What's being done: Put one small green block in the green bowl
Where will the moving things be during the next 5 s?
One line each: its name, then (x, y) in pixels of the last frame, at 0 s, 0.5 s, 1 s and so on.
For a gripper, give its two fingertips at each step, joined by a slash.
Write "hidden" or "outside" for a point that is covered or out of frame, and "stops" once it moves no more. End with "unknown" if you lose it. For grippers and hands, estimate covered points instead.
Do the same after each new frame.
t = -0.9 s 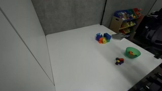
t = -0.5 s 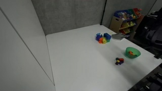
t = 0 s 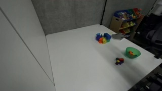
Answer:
small green block: (117, 59) (117, 59) (117, 59) (117, 59) (117, 59) (117, 59) (117, 59) (118, 58) (120, 54) (123, 50) (126, 50)
small red block: (120, 60) (120, 60) (120, 60) (120, 60) (120, 60) (120, 60) (121, 60) (121, 61) (122, 61) (123, 62) (123, 62)
small dark brown block: (122, 62) (122, 62) (122, 62) (122, 62) (122, 62) (122, 62) (123, 62) (123, 63) (124, 63) (125, 64) (125, 64)
gripper: (144, 35)/(138, 36) (134, 40)/(128, 41) (125, 45)/(119, 47) (120, 51)/(114, 53) (119, 55)/(114, 57) (119, 57)/(114, 59) (120, 58)/(114, 60) (120, 60)/(116, 61) (118, 58)/(117, 58) (122, 50)/(120, 51) (134, 48)/(132, 48)

